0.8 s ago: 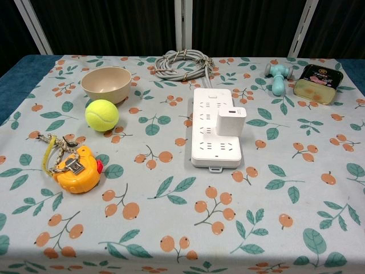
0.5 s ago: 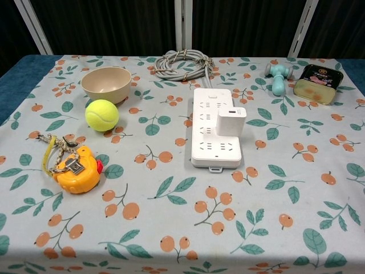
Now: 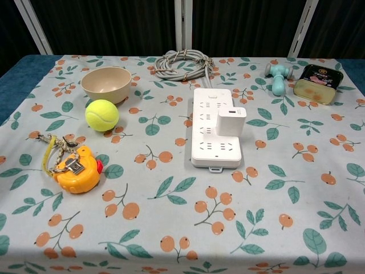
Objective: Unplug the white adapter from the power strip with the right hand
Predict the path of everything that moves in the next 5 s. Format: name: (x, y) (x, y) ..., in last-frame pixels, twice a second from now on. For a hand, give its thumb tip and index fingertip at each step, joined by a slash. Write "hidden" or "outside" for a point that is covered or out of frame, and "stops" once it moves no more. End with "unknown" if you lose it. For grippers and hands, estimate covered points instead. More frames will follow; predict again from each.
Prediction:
white adapter: (231, 122) (231, 122) (231, 122) (231, 122) (231, 122) (231, 121) (231, 120) (233, 118) (252, 103) (274, 92) (275, 118)
left robot hand: outside (131, 179)/(180, 135) (156, 188)/(203, 148) (175, 194)/(221, 157) (178, 196)/(223, 157) (180, 197)/(224, 158) (182, 196)/(225, 157) (184, 195)/(227, 156) (174, 179)/(216, 137) (151, 154)/(190, 106) (112, 131)/(145, 81)
right robot hand: outside (295, 100)/(271, 68) (276, 110)/(257, 84) (250, 120)/(236, 99) (236, 129)/(224, 108) (227, 133)/(220, 115) (224, 131)/(220, 116) (225, 126)/(222, 112) (244, 109)/(240, 96) (266, 96)/(263, 85) (267, 120)/(264, 110)

